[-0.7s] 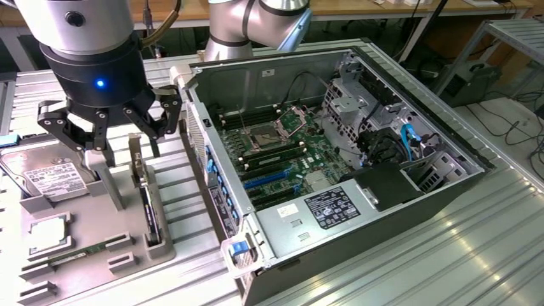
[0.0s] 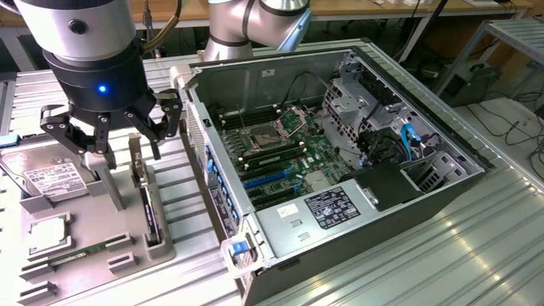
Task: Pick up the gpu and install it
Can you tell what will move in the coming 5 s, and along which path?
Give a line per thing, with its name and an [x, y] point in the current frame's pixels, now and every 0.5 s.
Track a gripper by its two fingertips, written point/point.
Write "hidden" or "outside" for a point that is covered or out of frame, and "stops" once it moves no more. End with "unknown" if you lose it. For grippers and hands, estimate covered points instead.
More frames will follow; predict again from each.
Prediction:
gripper: [155, 156]/[115, 164] [155, 158]/[116, 166] [156, 158]/[116, 167] [156, 159]/[117, 168] [156, 160]/[117, 169] [156, 161]/[117, 170] [156, 162]/[118, 171] [157, 162]/[118, 172] stops

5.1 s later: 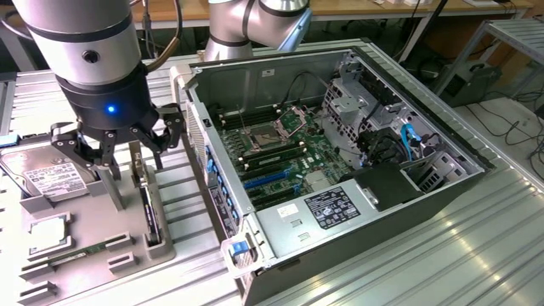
gripper: [157, 166]/[120, 175] [158, 167]/[120, 176] [158, 168]/[121, 177] [158, 169]/[121, 179] [159, 171]/[122, 180] [159, 172]/[122, 182] [159, 174]/[123, 183] [159, 175]/[123, 185] stops

